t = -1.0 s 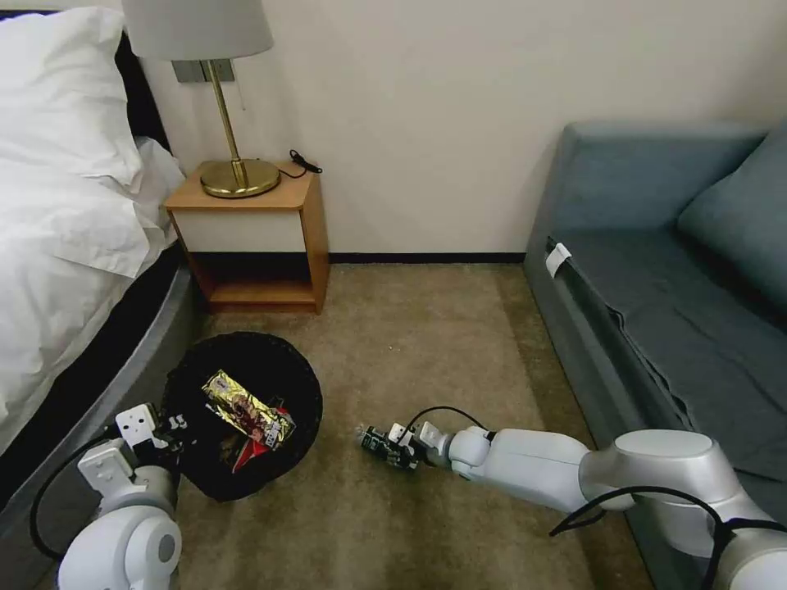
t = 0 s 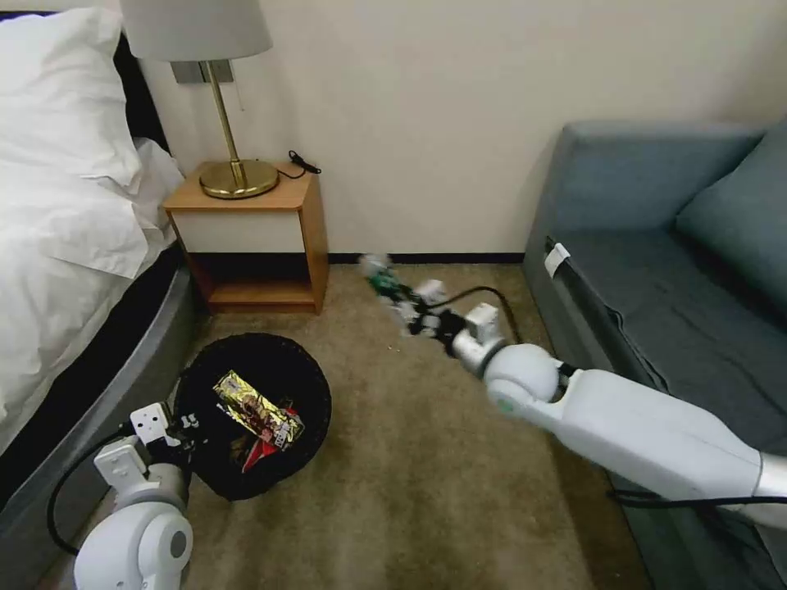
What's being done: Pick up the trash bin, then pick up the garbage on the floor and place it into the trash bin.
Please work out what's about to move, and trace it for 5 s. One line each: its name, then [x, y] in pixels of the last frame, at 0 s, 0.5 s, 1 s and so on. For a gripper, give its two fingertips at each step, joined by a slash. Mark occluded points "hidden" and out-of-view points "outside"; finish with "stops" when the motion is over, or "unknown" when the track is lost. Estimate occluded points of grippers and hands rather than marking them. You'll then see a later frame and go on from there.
trash bin with black liner: [252, 415] [258, 416] [264, 418] [270, 423] [275, 431] [282, 440] [288, 449] stops
plastic bottle with green label: [387, 285] [308, 343] [250, 394] [275, 414] [286, 425] [294, 434] [301, 442] stops
robot's left gripper: [186, 409]/[187, 408] [199, 409]/[200, 409] [201, 409]/[202, 408] [208, 413]/[209, 413] [230, 452]/[231, 451] [235, 460]/[236, 459] [212, 417]/[237, 407] [208, 372]/[265, 372] [224, 369]/[282, 375] stops
robot's right gripper: [407, 292]/[401, 296] [262, 382]/[254, 387] [270, 389]/[245, 408] [300, 355]/[250, 389] [339, 321]/[288, 348] [363, 334]/[313, 357] [386, 318]/[335, 335] [518, 270]/[454, 278] [584, 333]/[510, 323] [568, 350]/[494, 340] [565, 351]/[492, 340]

